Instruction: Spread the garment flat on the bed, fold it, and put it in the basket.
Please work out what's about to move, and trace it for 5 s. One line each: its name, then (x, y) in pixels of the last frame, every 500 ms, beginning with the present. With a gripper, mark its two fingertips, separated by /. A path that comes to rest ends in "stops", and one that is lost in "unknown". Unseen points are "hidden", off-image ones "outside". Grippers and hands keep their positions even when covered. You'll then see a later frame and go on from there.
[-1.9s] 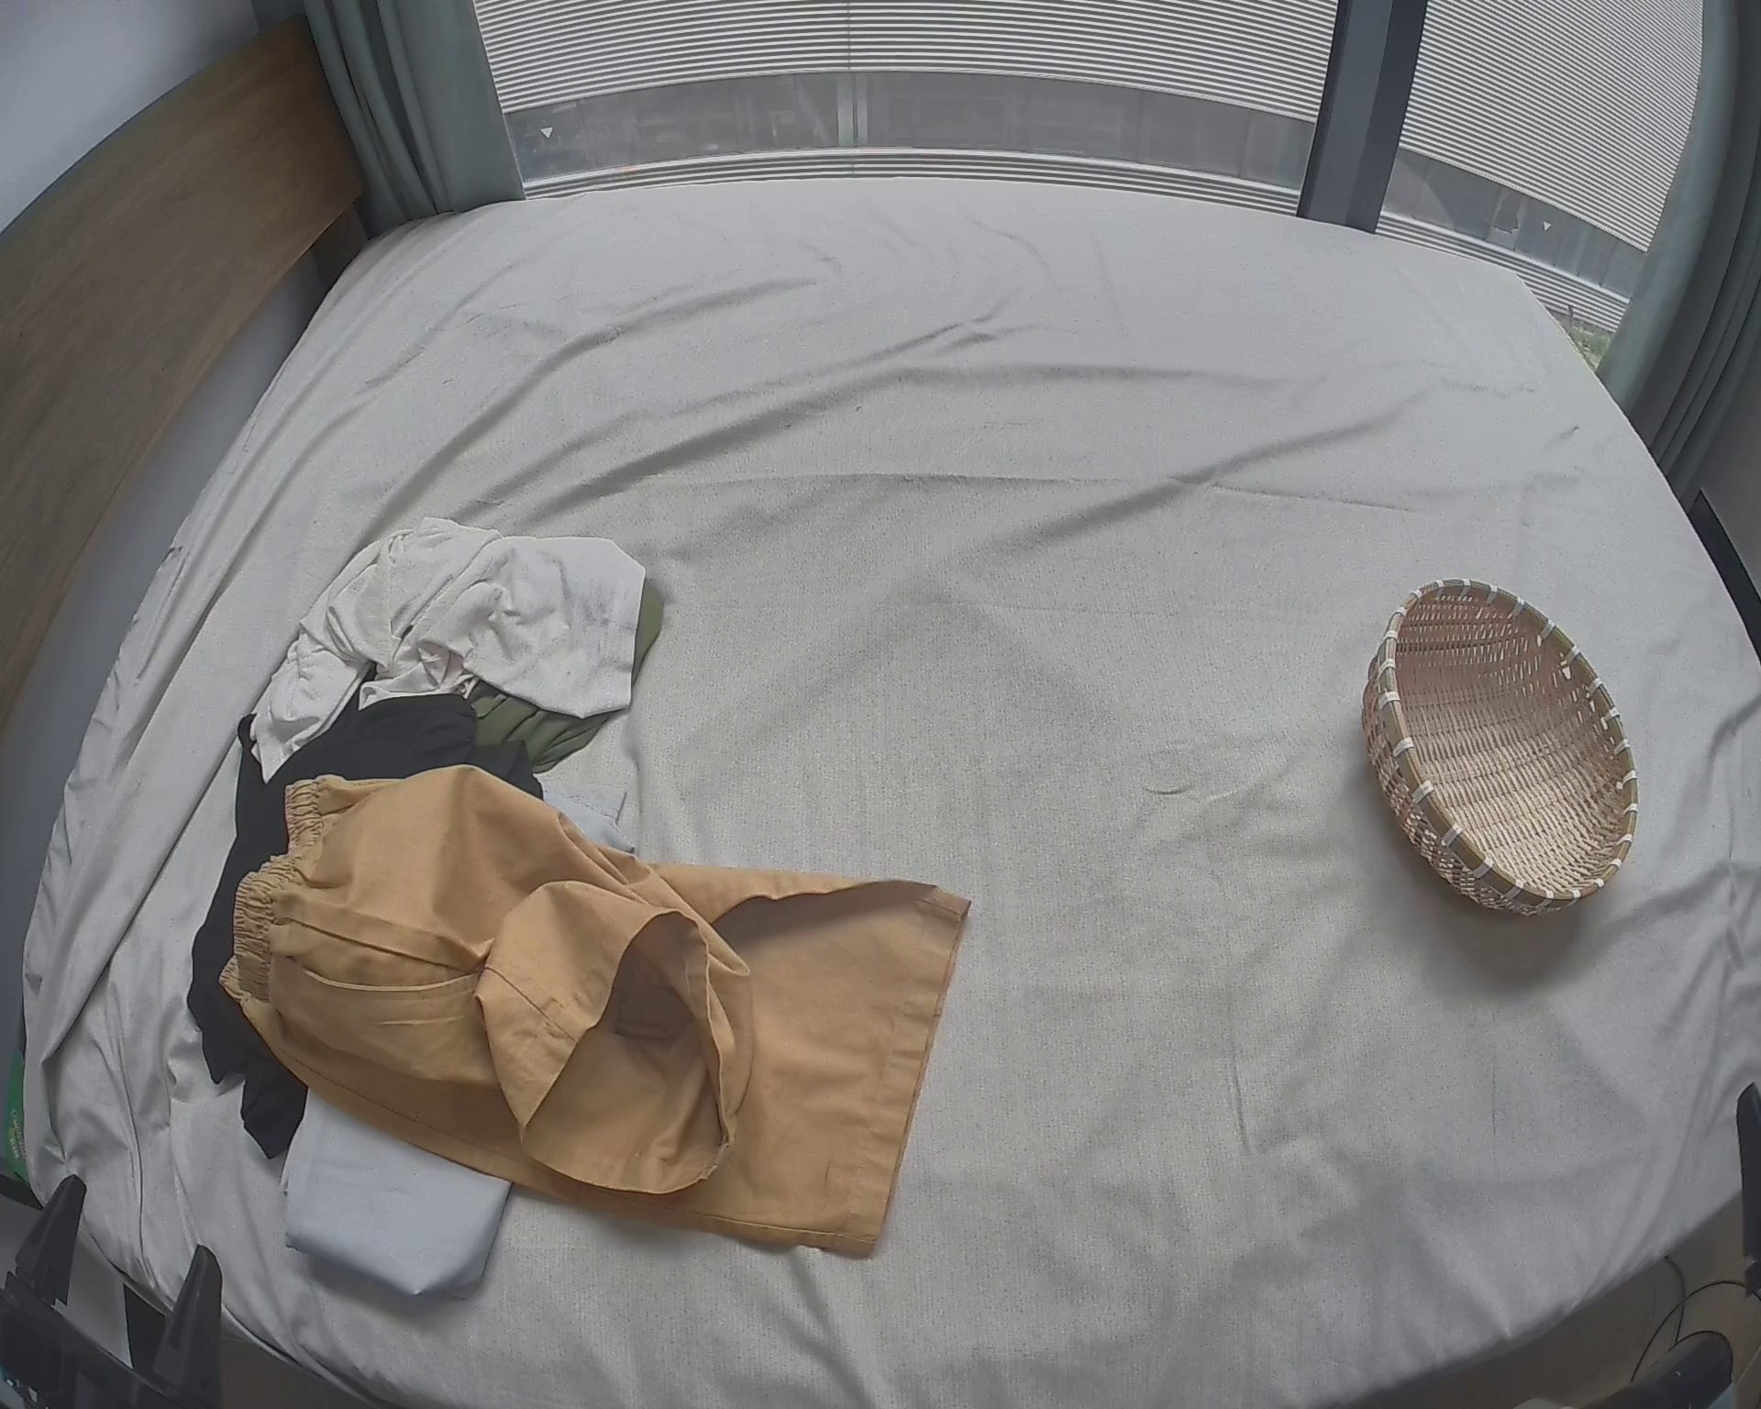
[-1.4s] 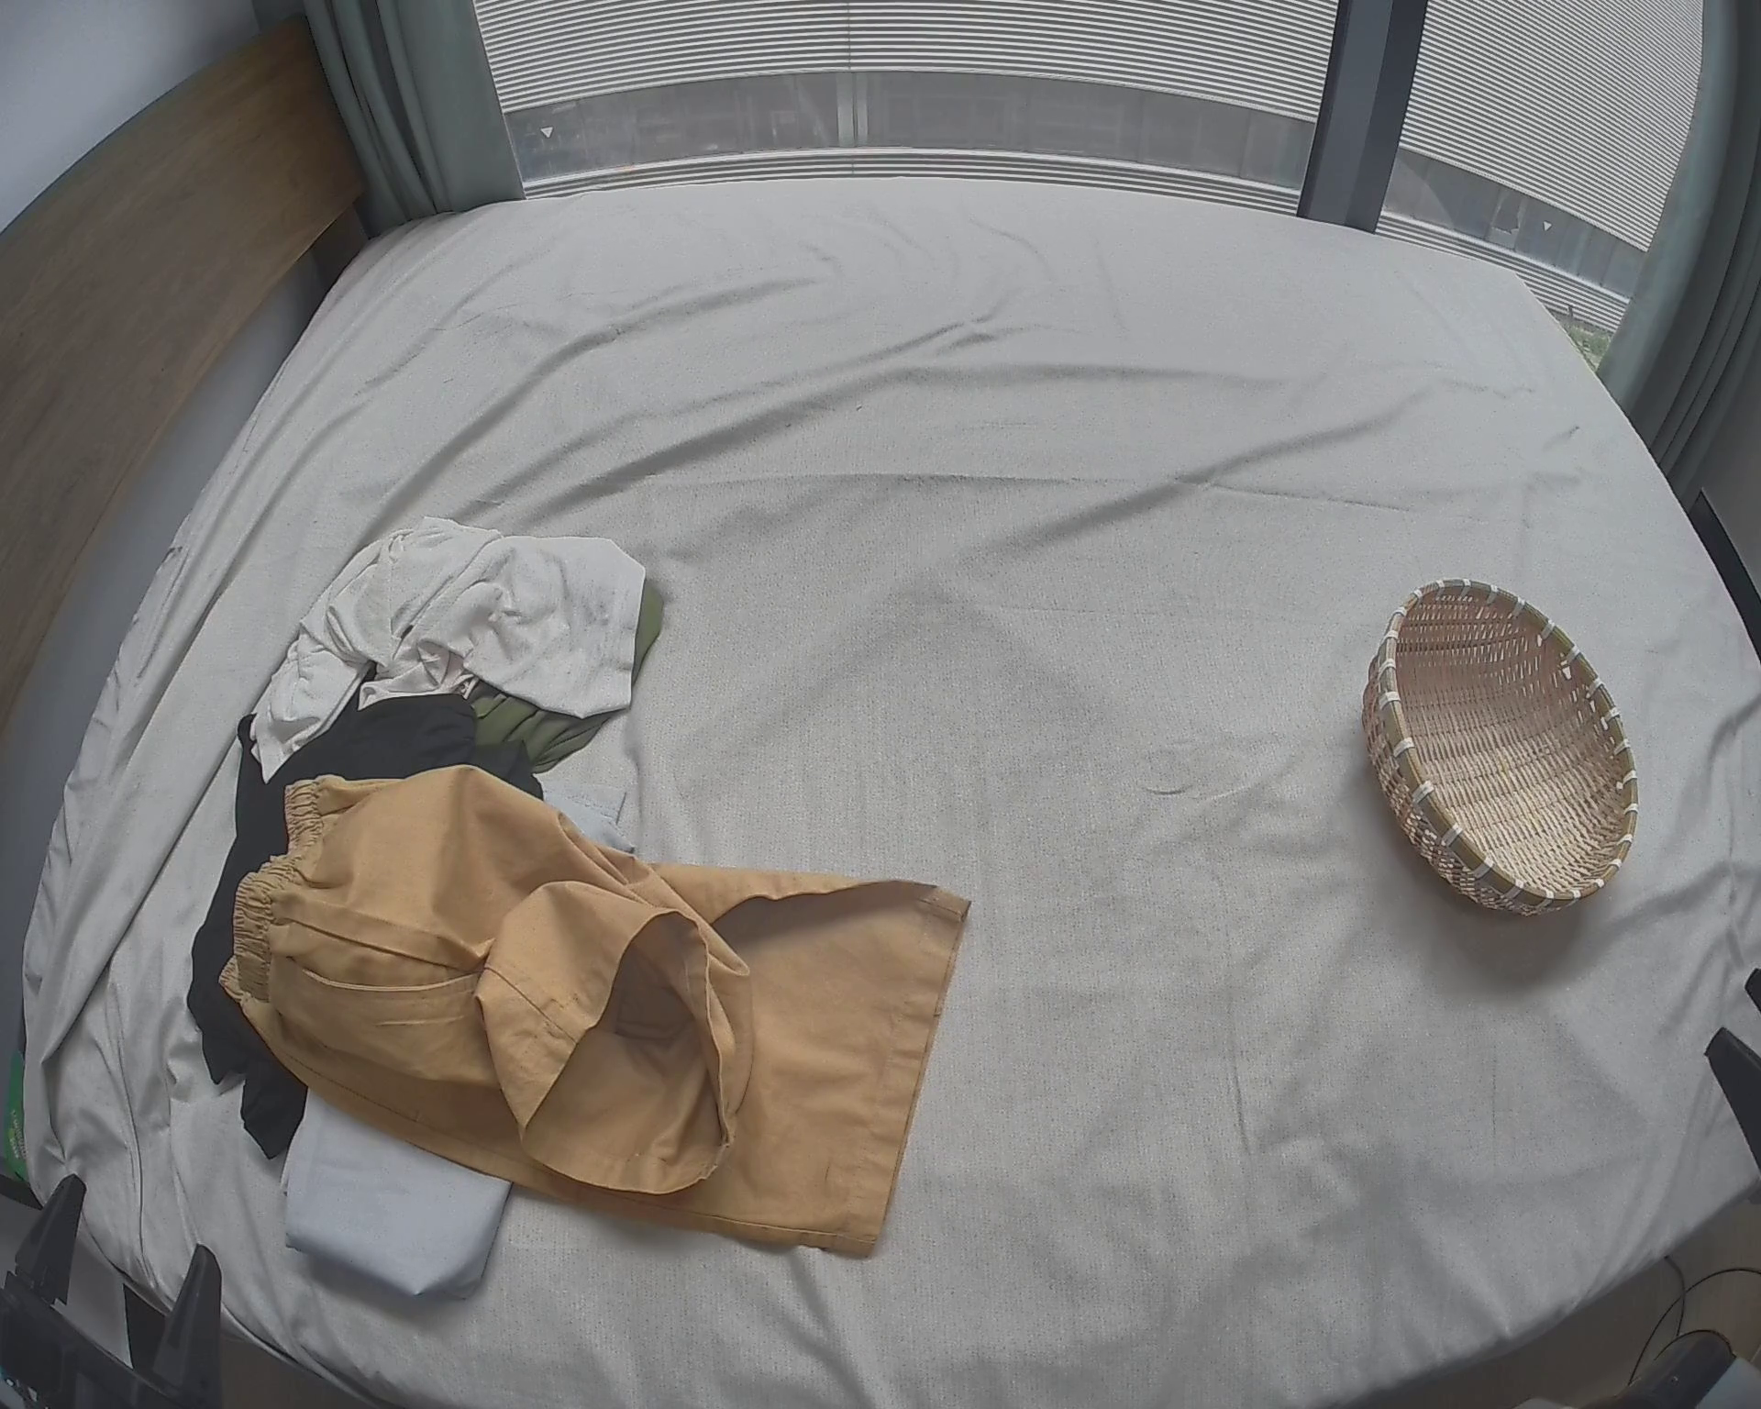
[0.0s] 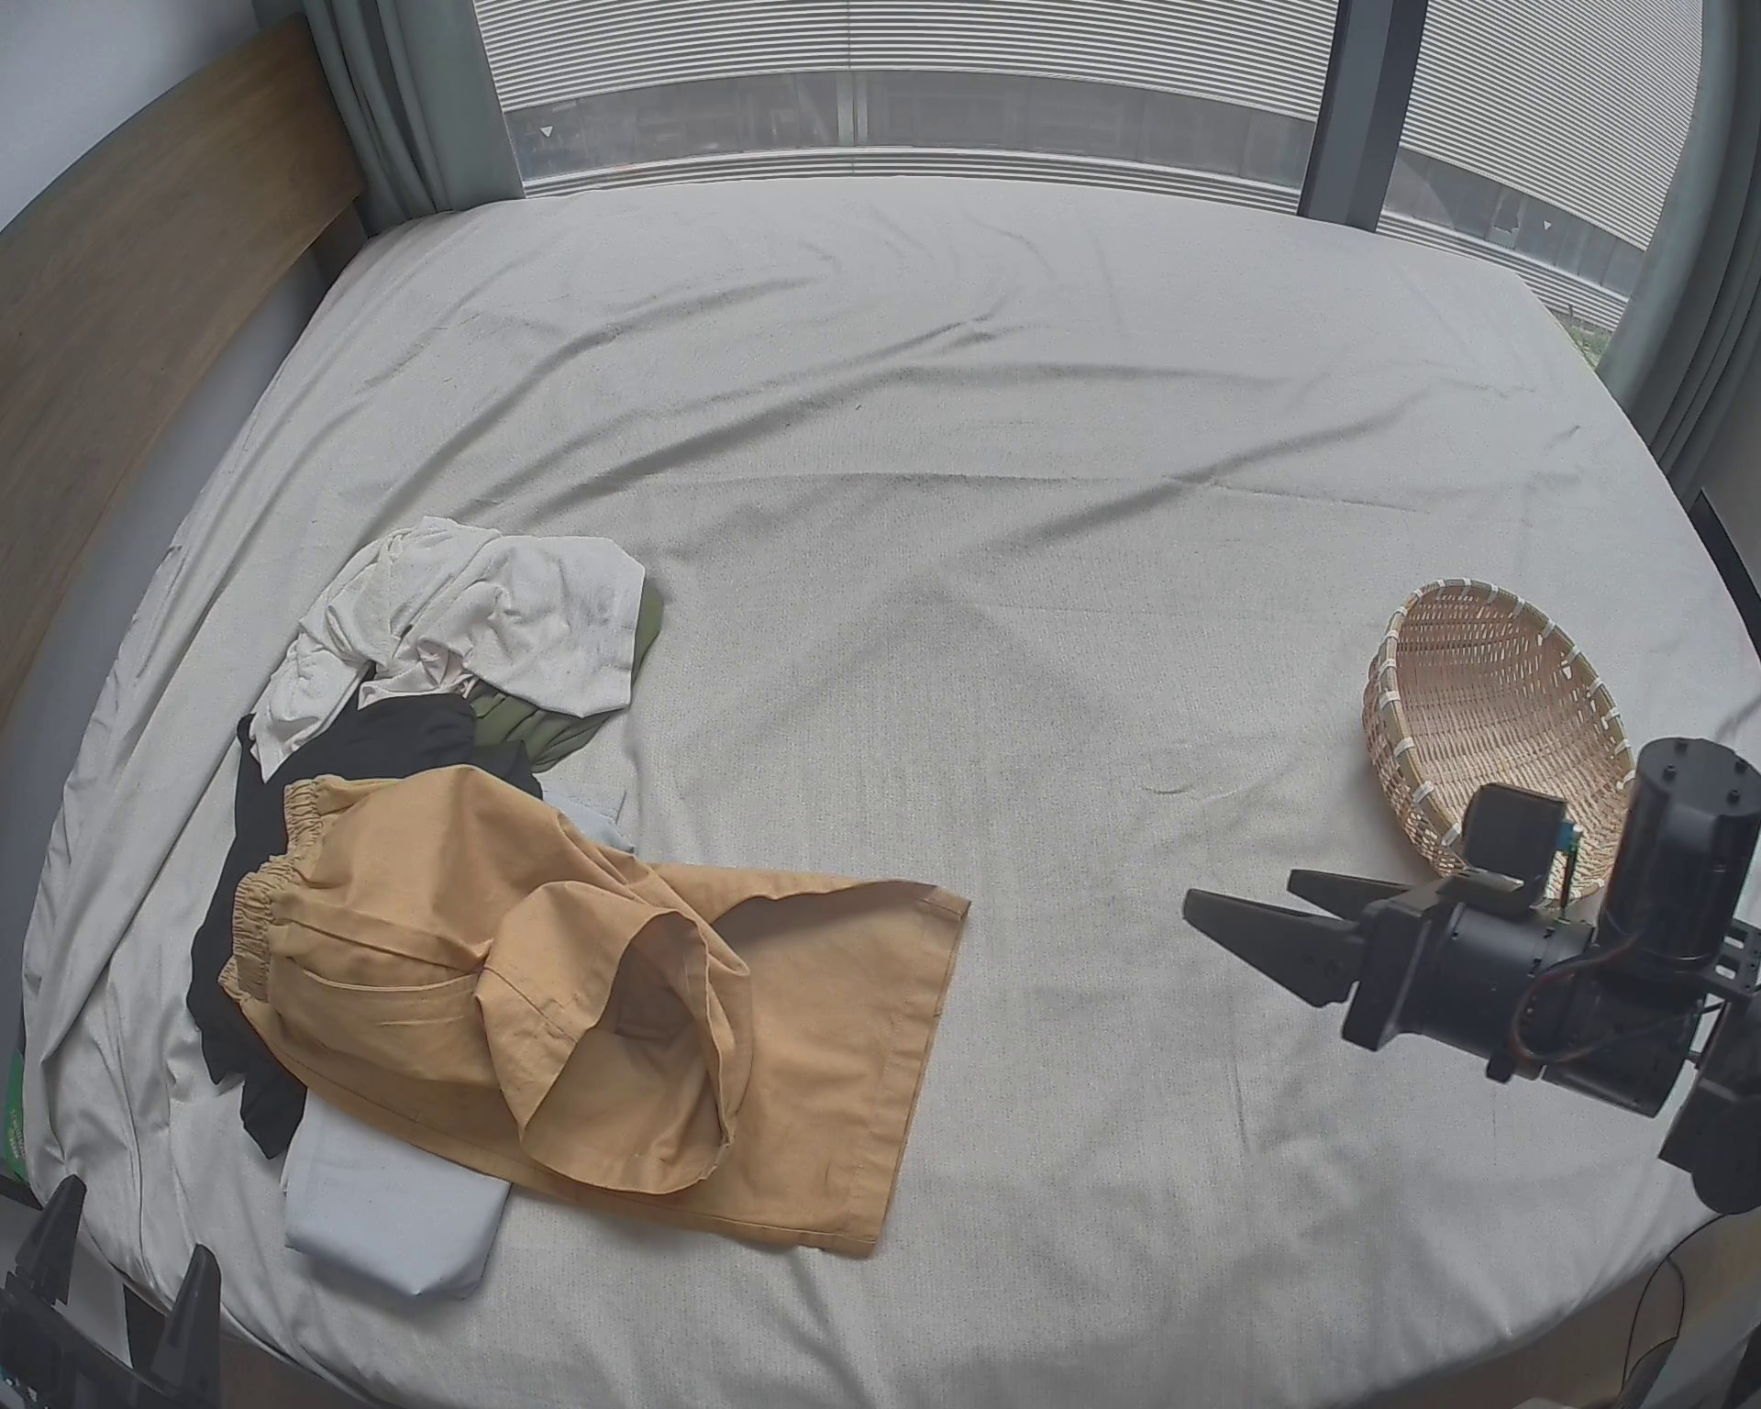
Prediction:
tan shorts: (592, 1010) (592, 1010) (592, 1010) (592, 1010) (592, 1010) (592, 1010) (592, 1010) (592, 1012) (608, 1017) (667, 1028) (740, 1040)
robot's right gripper: (1179, 886)/(1283, 866) (1034, 947)/(1151, 927) (921, 1014)/(1039, 998) (861, 1044)/(978, 1026) (829, 1035)/(944, 1020) (779, 1021)/(893, 1011) (786, 1046)/(851, 1039) (833, 1049)/(838, 1048) (888, 1043)/(893, 1042) (962, 1042)/(967, 1041) (1072, 1030)/(1078, 1029)

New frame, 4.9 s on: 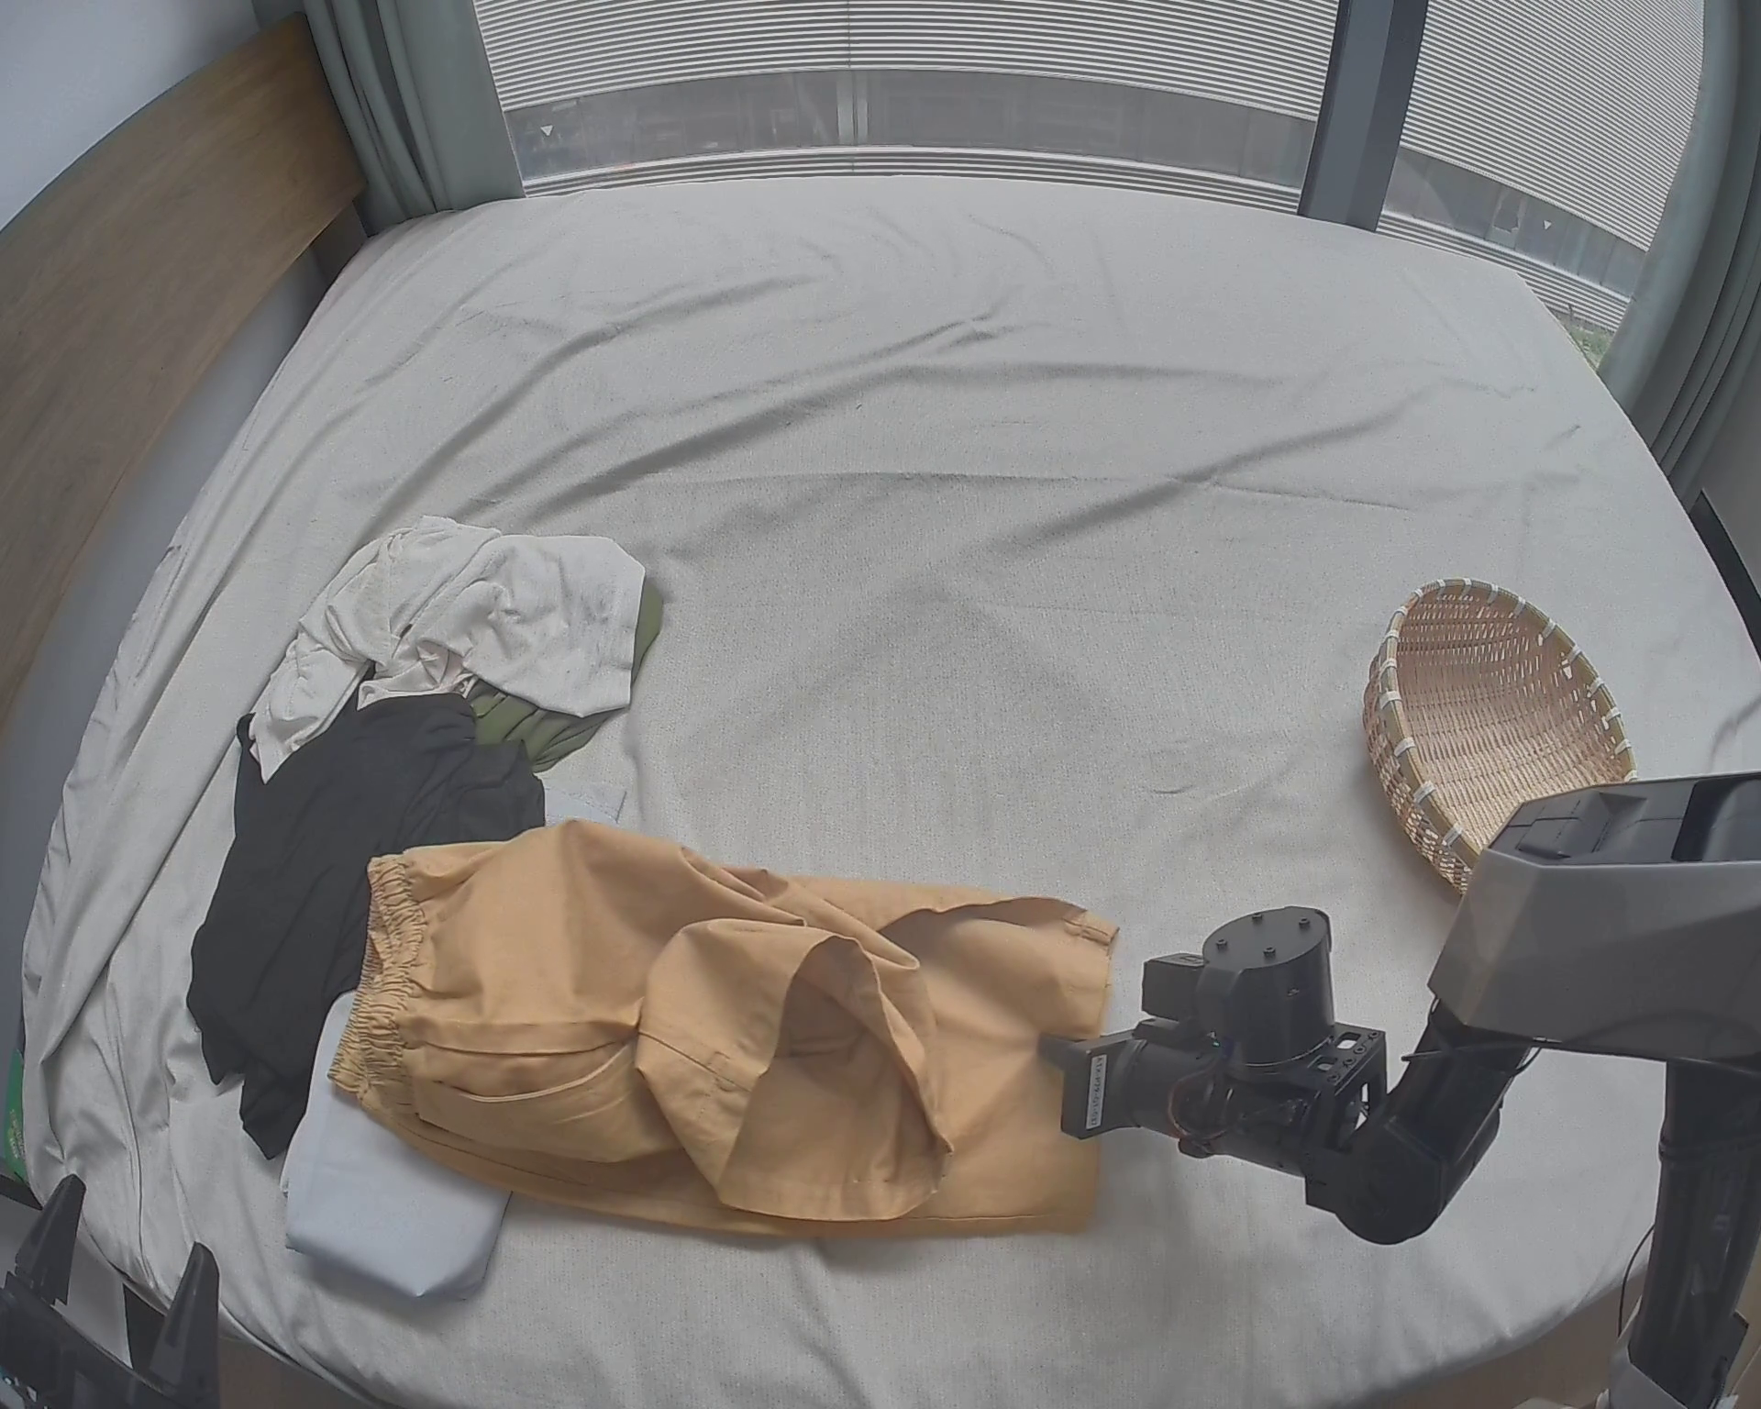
tan shorts: (721, 1037) (817, 1051) (907, 1061) (959, 1065) stops
robot's right gripper: (1054, 1031)/(1059, 1030) (1153, 1029)/(1159, 1028) (1255, 1030)/(1260, 1029) (1303, 1034)/(1308, 1033) (1265, 1008)/(1367, 993) (1237, 953)/(1341, 914) (1097, 1077)/(1203, 1010) (1019, 1158)/(1130, 1095) (962, 1152)/(1074, 1110) (888, 1137)/(1000, 1109) (872, 1133)/(985, 1104)

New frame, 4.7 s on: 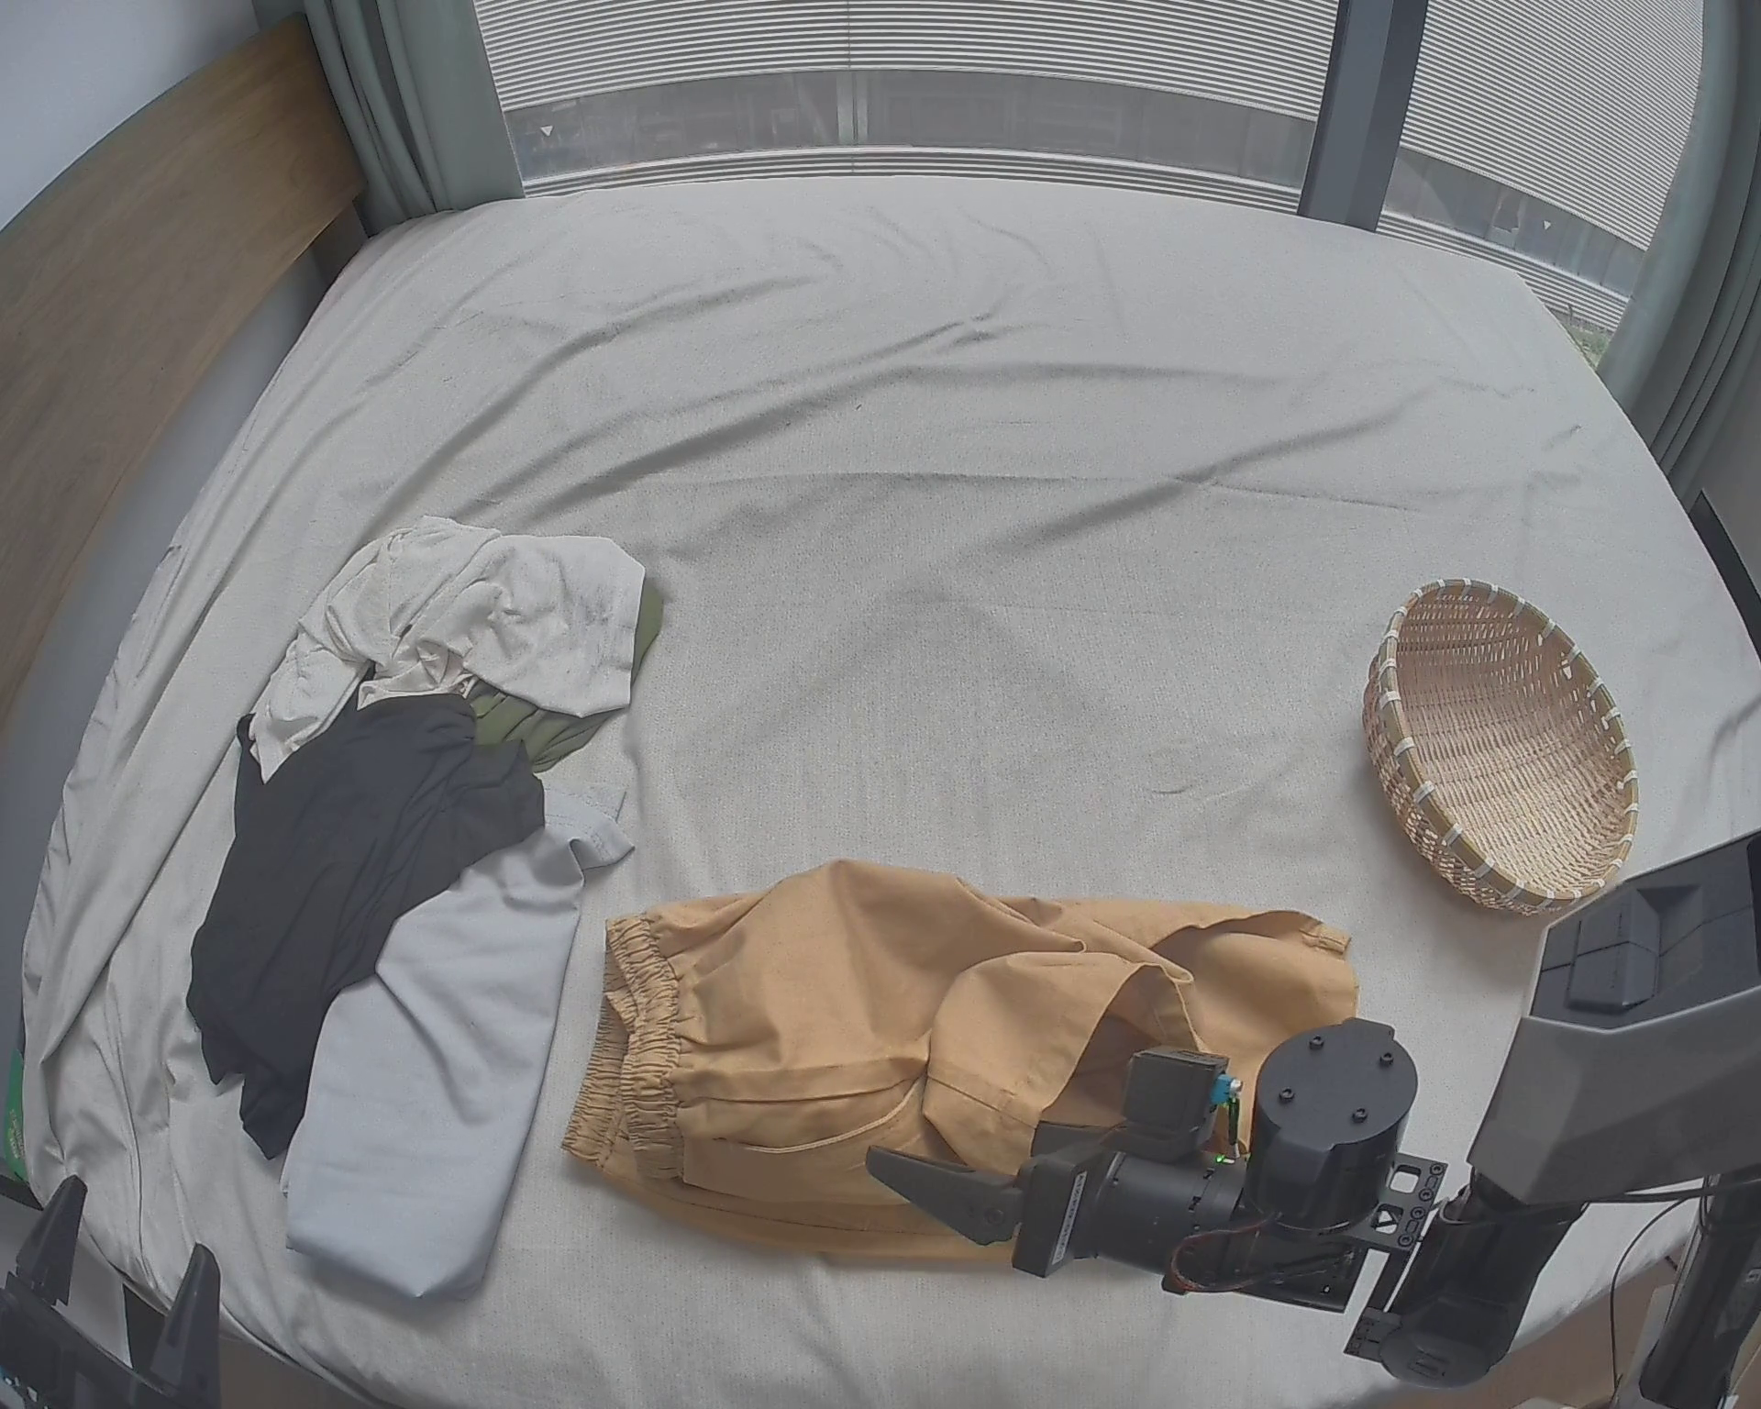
robot's left gripper: (80, 1179)/(200, 1248) (80, 1178)/(200, 1247) (80, 1179)/(201, 1248) (83, 1179)/(208, 1255) outside/(48, 1133) (69, 938)/(88, 979) (186, 944)/(232, 964) (290, 990)/(358, 1009) (350, 1005)/(428, 1015) (413, 1068)/(504, 1089) (459, 1113)/(556, 1138)
robot's right gripper: (873, 1144)/(986, 1113) (868, 1126)/(981, 1097) (934, 1107)/(940, 1106) (999, 1099)/(1004, 1098) (1074, 1089)/(1078, 1088) (1089, 1071)/(1094, 1070) (1090, 1063)/(1095, 1062) (1111, 1048)/(1115, 1047) (1166, 1032)/(1170, 1031) (1187, 1014)/(1192, 1014) (1183, 1010)/(1188, 1009)

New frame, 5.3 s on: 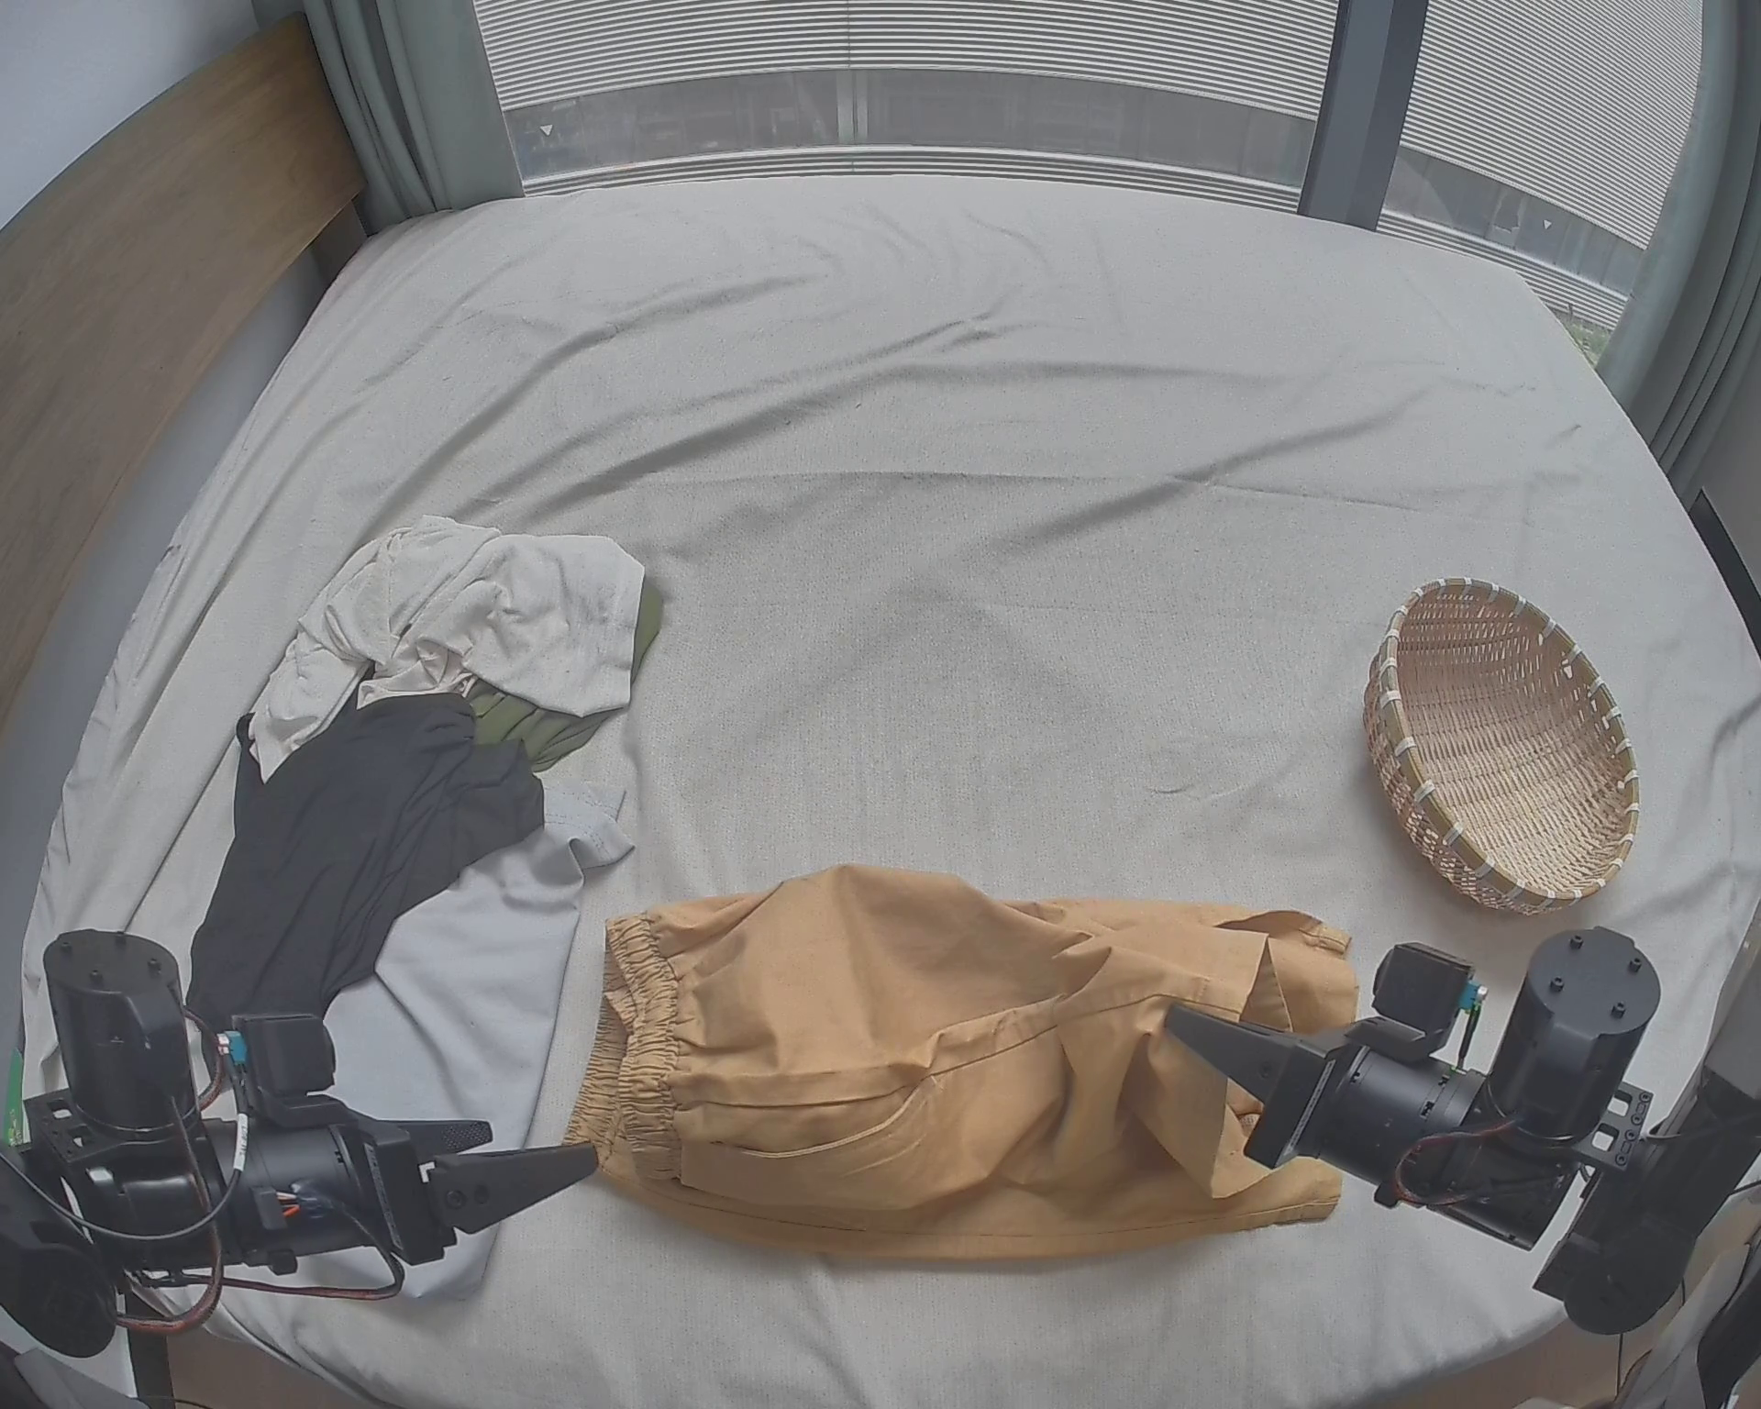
tan shorts: (969, 1065) (969, 1065) (969, 1065) (969, 1065) (969, 1068) (969, 1071) (969, 1071) (963, 1054) (953, 1026) (944, 997) (940, 966)
robot's left gripper: (494, 1126)/(595, 1154) (551, 1129)/(656, 1164) (605, 1090)/(716, 1126) (642, 1115)/(752, 1145) (689, 1127)/(796, 1155) (727, 1147)/(836, 1177) (775, 1155)/(792, 1160) (767, 1055)/(773, 1057) (670, 898)/(674, 899) (576, 832)/(579, 831) (536, 751)/(538, 749)
robot's right gripper: (1177, 1005)/(1181, 1005) (1177, 1003)/(1181, 1002) (1178, 1000)/(1182, 1000) (1182, 996)/(1186, 995) (1187, 992)/(1192, 991) (1189, 989)/(1193, 988) (1189, 976)/(1193, 976) (1212, 934)/(1216, 934) (1276, 818)/(1278, 818) (1330, 748)/(1331, 749) (1384, 700)/(1385, 700)

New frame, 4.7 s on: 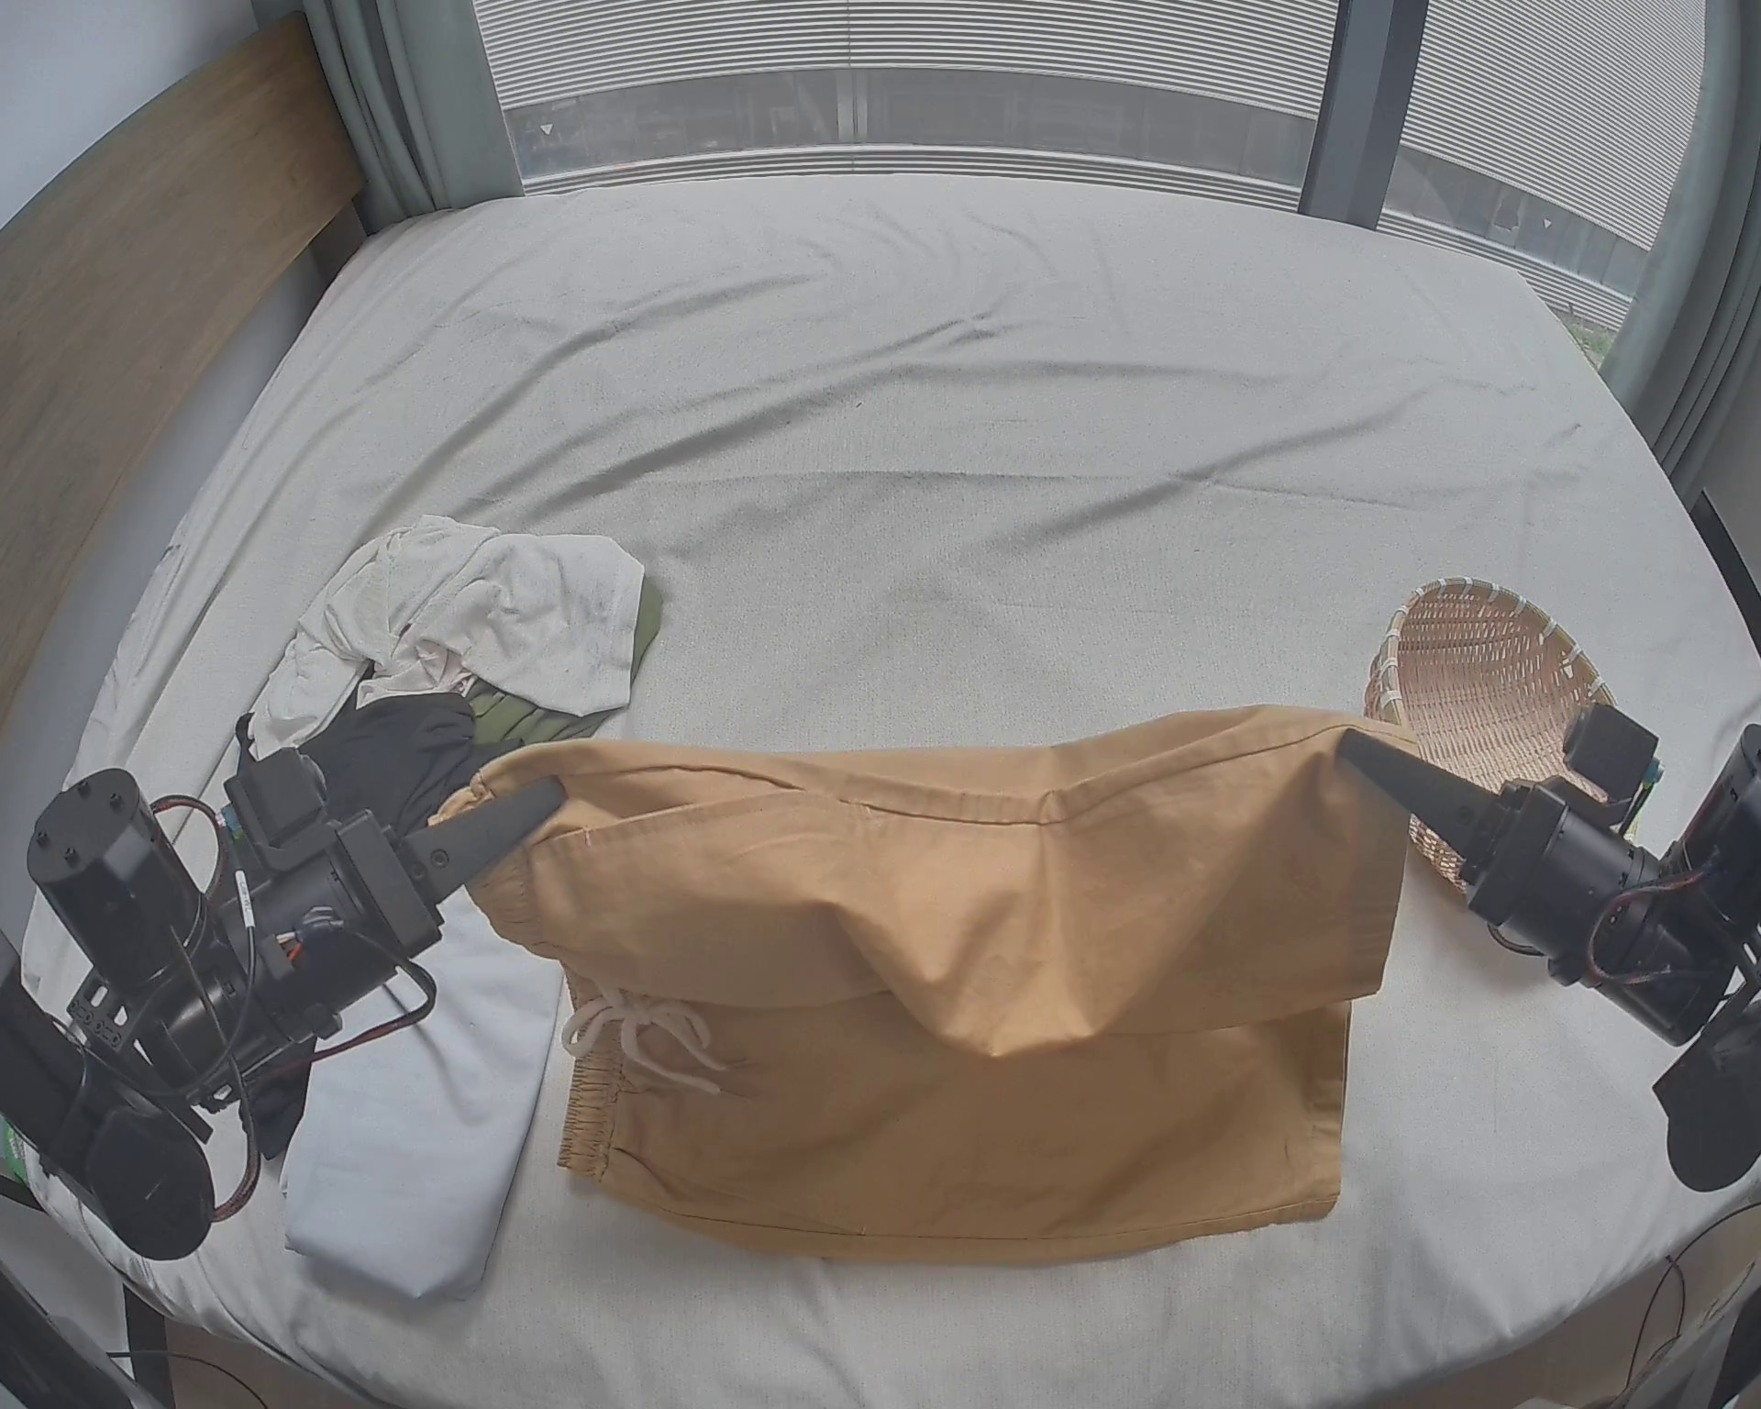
tan shorts: (938, 982) (941, 956) (946, 935) (950, 915) (952, 896) (950, 870) (951, 886) (922, 926) (896, 962) (904, 974) (905, 977)
robot's left gripper: (549, 783)/(552, 781) (526, 736)/(528, 734) (511, 722)/(513, 720) (502, 715)/(504, 712) (486, 692)/(489, 690) (459, 664)/(460, 662) (475, 694)/(476, 692) (493, 716)/(495, 714) (526, 729)/(528, 727) (549, 759)/(552, 758) (554, 768)/(556, 766)
robot's right gripper: (1360, 728)/(1361, 728) (1393, 683)/(1394, 684) (1422, 642)/(1423, 643) (1451, 611)/(1452, 612) (1482, 567)/(1482, 569) (1519, 519)/(1519, 521) (1510, 550)/(1511, 551) (1479, 590)/(1479, 591) (1394, 663)/(1395, 664) (1254, 735)/(1300, 756) (1197, 708)/(1248, 733)

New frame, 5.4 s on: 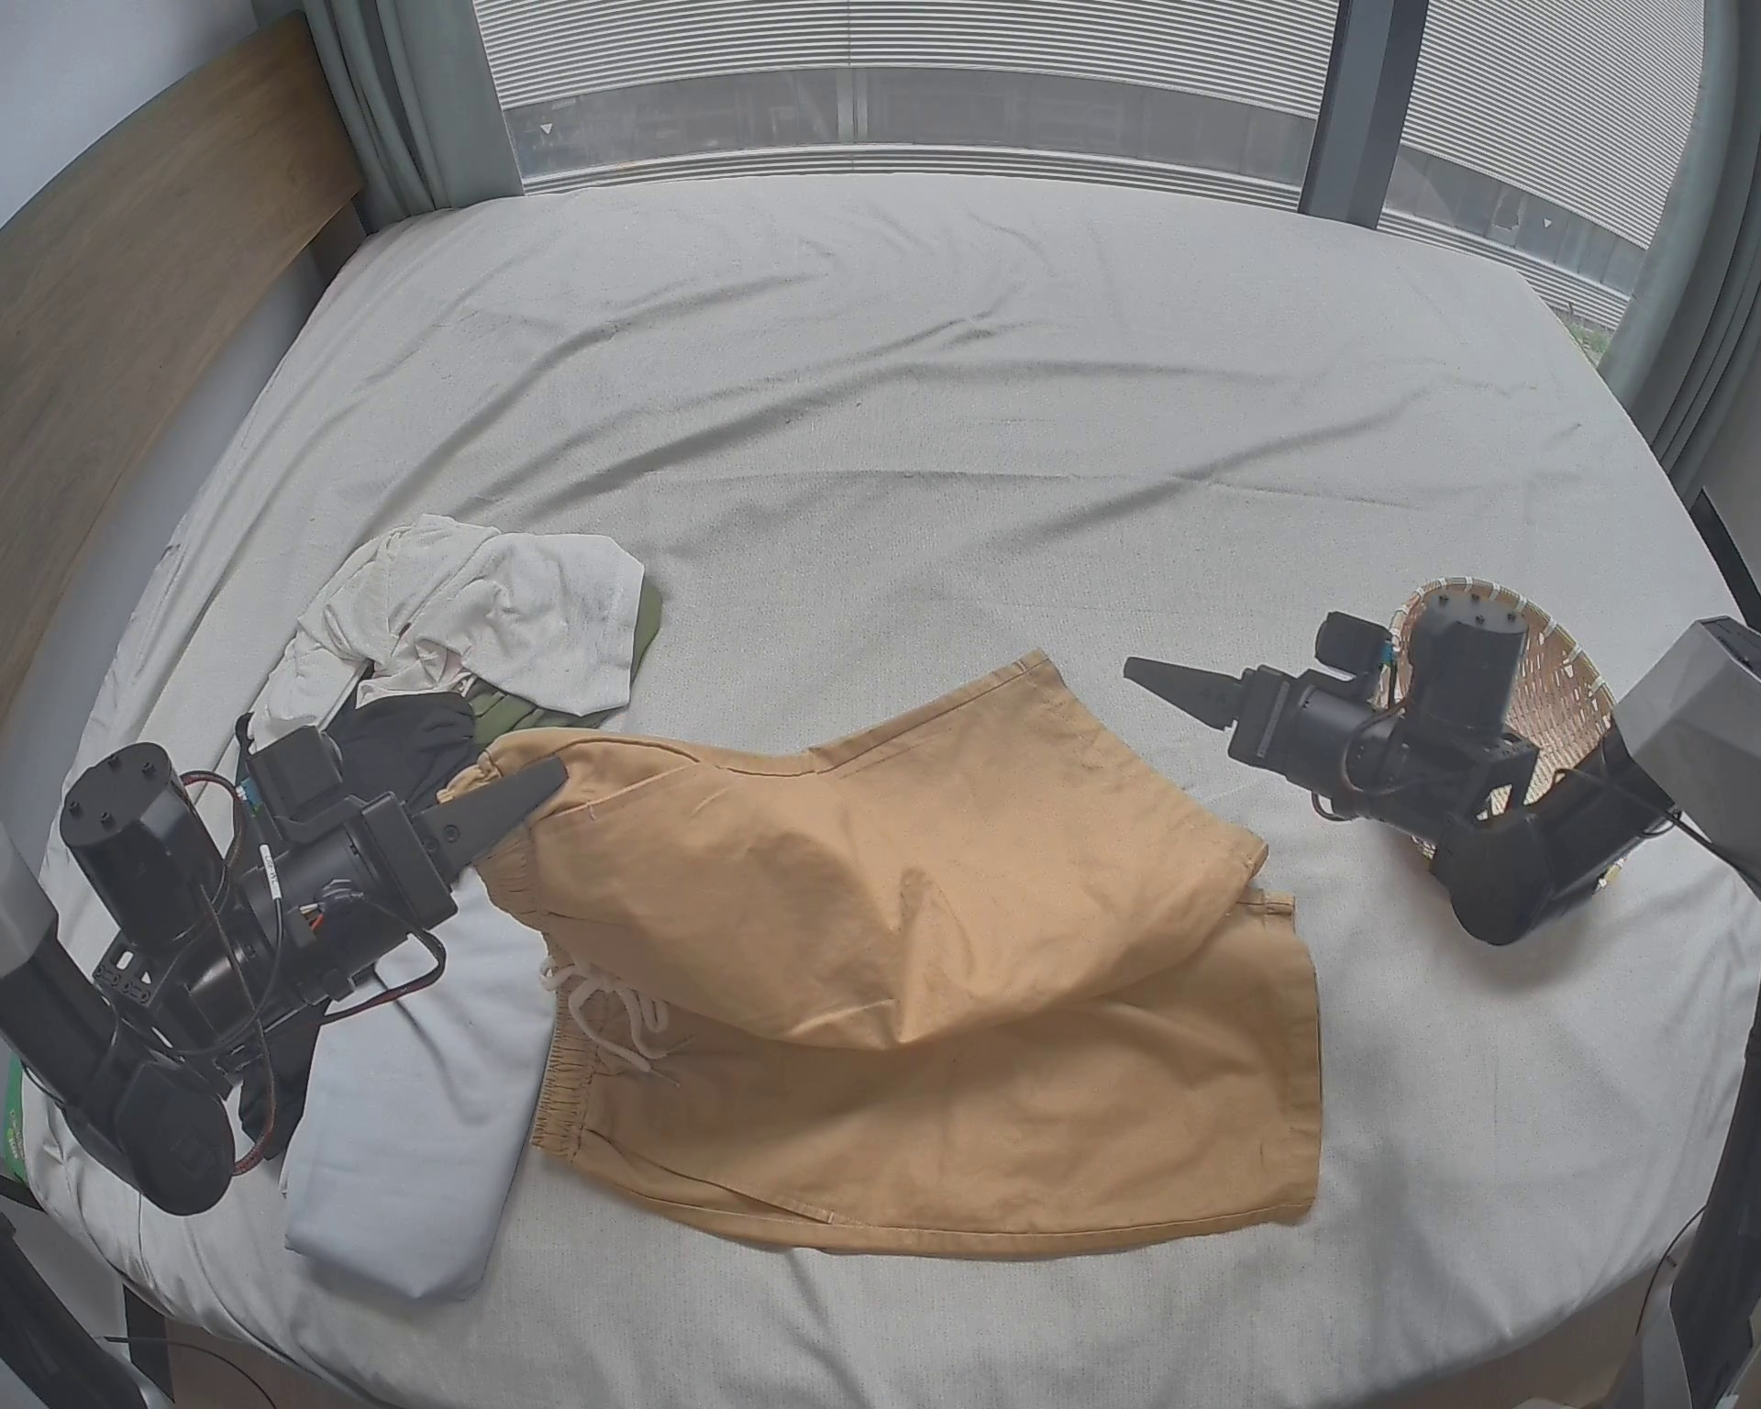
tan shorts: (905, 977) (905, 977) (905, 977) (905, 977) (905, 977) (908, 968) (914, 947) (926, 917) (938, 891) (947, 872) (941, 870)
robot's left gripper: (553, 769)/(556, 767) (553, 769)/(555, 767) (553, 769)/(555, 768) (554, 773)/(557, 772) (555, 774)/(558, 772) (557, 772)/(560, 771) (574, 767)/(577, 765) (597, 678)/(599, 676) (612, 634)/(615, 633) (649, 588)/(652, 587) (655, 553)/(659, 551)
robot's right gripper: (1124, 653)/(1196, 677) (1057, 632)/(1137, 649) (999, 656)/(1083, 667) (982, 660)/(1066, 667) (1013, 663)/(1017, 663) (1052, 644)/(1056, 645) (1142, 606)/(1146, 607) (1273, 543)/(1277, 544) (1342, 507)/(1345, 508) (1348, 476)/(1351, 478) (1317, 477)/(1321, 478)

